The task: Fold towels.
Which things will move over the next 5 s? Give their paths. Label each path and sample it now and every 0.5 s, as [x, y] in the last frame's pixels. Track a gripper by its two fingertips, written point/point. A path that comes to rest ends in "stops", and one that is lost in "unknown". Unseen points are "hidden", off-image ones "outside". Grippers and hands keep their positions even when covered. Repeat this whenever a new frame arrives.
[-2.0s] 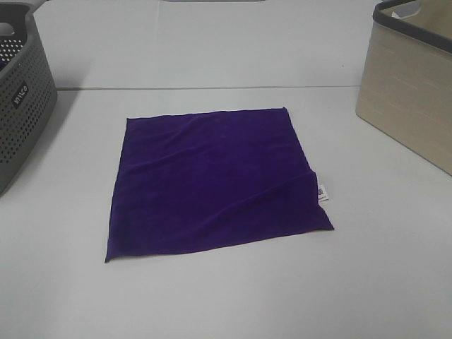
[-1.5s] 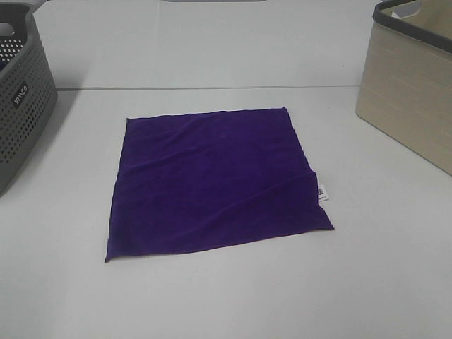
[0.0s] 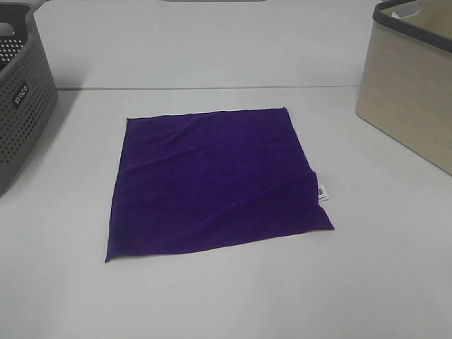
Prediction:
left gripper: outside outside outside outside outside [85, 209]/[40, 227] [96, 223]/[53, 243] [95, 222]/[50, 241] [96, 219]/[52, 240] [108, 220]/[69, 245] [152, 220]/[112, 238]
right gripper: outside outside outside outside [370, 145]/[421, 158] [346, 149]/[372, 175] [339, 168]/[365, 191] [337, 175]/[363, 196] [331, 180]/[356, 204] [329, 179]/[354, 207] [288, 198]/[315, 212]

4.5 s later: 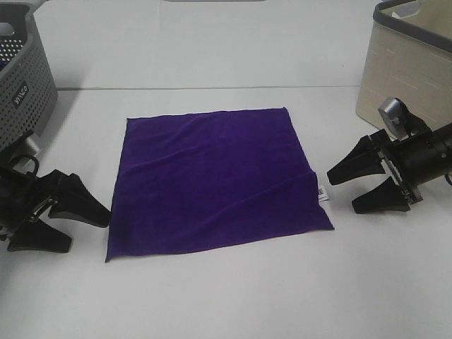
purple towel: [213, 181] [213, 181] [214, 181] [214, 181] [214, 179] [212, 171] [212, 147] [211, 132] [211, 137] [211, 143] [211, 144]
left gripper: [109, 220]/[70, 245] [152, 221]/[115, 238] [159, 229]/[147, 236] [155, 234]/[146, 239] [147, 231]/[141, 235] [130, 204]/[124, 209] [125, 153]/[118, 158] [134, 115]/[127, 119] [144, 120]/[137, 123] [140, 132]/[133, 136] [142, 143]/[116, 144]
right gripper: [329, 179]/[354, 207] [287, 199]/[313, 212] [280, 210]/[287, 215] [281, 211]/[287, 216] [284, 209]/[290, 214] [292, 199]/[298, 204] [289, 139]/[295, 143] [278, 96]/[284, 100] [271, 108]/[278, 112] [270, 128]/[276, 131] [268, 141]/[288, 142]

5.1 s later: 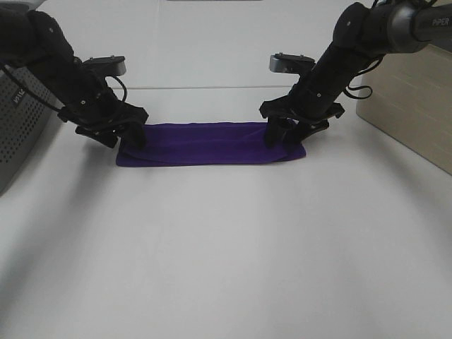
purple towel: [211, 144] [211, 144] [211, 144] [214, 144] [223, 144] [211, 139] [231, 140] [242, 141] stops
left gripper: [143, 144]/[114, 145] [135, 128]/[97, 133] [130, 134]/[97, 150] [165, 134]/[128, 147] [163, 147]/[157, 150] [162, 115]/[156, 118] [223, 110]/[218, 114] [282, 120]/[269, 123] [273, 88]/[239, 92] [175, 47]/[136, 45] [77, 19]/[31, 17]
right gripper: [268, 143]/[290, 143] [277, 102]/[312, 99] [283, 109]/[319, 105] [284, 111]/[320, 106] [285, 112]/[321, 107] [288, 98]/[325, 94] [291, 70]/[330, 68] [293, 44]/[333, 44] [297, 28]/[339, 28] [308, 21]/[352, 20] outside

